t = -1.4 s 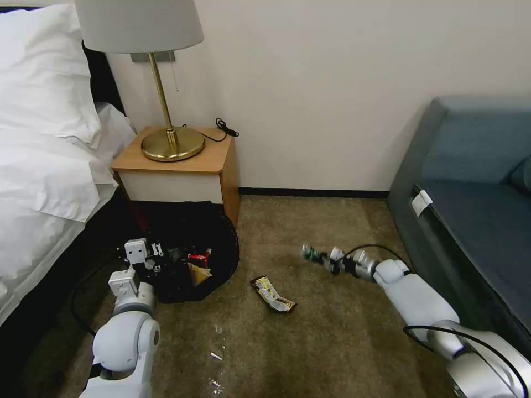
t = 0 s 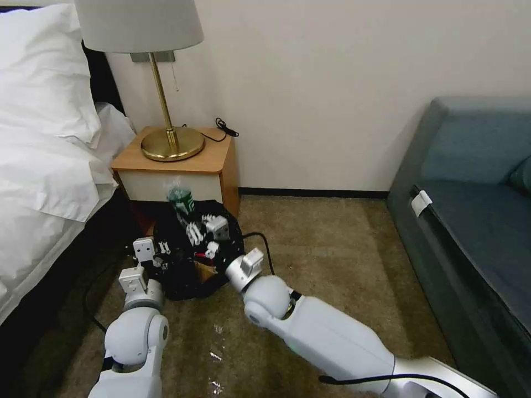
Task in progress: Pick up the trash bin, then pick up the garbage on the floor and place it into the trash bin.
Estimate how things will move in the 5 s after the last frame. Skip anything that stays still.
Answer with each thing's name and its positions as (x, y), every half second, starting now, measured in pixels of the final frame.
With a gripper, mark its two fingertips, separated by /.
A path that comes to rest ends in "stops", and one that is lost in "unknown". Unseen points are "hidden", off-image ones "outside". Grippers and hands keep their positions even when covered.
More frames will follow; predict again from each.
robot's right gripper: (192, 195)/(186, 198) (198, 220)/(184, 229) (208, 206)/(176, 226) (266, 194)/(239, 207) (287, 243)/(265, 259) (274, 274)/(256, 295) (272, 284)/(257, 306) (280, 288)/(264, 309) (282, 294)/(270, 310) (280, 297)/(277, 302) (280, 296)/(280, 296)

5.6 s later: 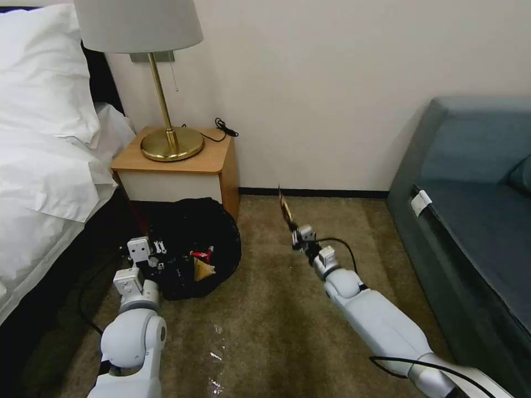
trash bin with black liner: (196, 249) (200, 250) (206, 248) (211, 247) (210, 247) (208, 248) (209, 250) (213, 252) (212, 252) stops
long yellow and white snack wrapper: (287, 211) (256, 172) (206, 188) (209, 207) (209, 223) (206, 238) (208, 242) (212, 244) stops
robot's left gripper: (154, 233)/(156, 232) (160, 234)/(162, 234) (166, 233)/(168, 232) (173, 232)/(175, 231) (170, 233)/(172, 233) (169, 233)/(171, 233) (170, 233)/(172, 233) (176, 234)/(178, 234) (177, 232)/(179, 232) (169, 240)/(171, 239) (173, 244)/(174, 244)
robot's right gripper: (288, 221)/(288, 221) (260, 189)/(260, 189) (210, 206)/(210, 207) (210, 225)/(210, 225) (219, 221)/(204, 232) (231, 204)/(202, 223) (305, 157)/(272, 161) (396, 184)/(360, 181) (418, 215)/(379, 211) (418, 232)/(379, 227) (416, 233)/(377, 229)

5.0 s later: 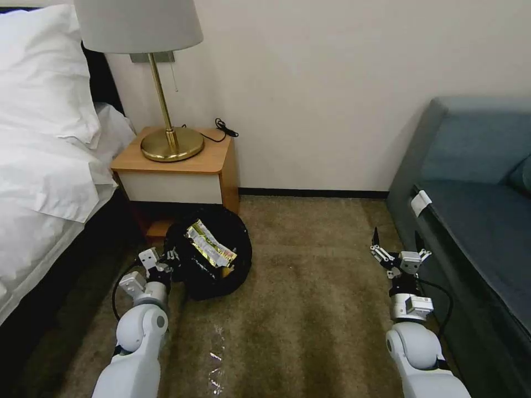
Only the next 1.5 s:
trash bin with black liner: (208, 252) (207, 262) (202, 265) (203, 265)
long yellow and white snack wrapper: (211, 245) (208, 254) (203, 255) (203, 255)
robot's left gripper: (173, 244)/(174, 244) (172, 252)/(178, 249) (160, 253)/(180, 242) (138, 230)/(174, 227)

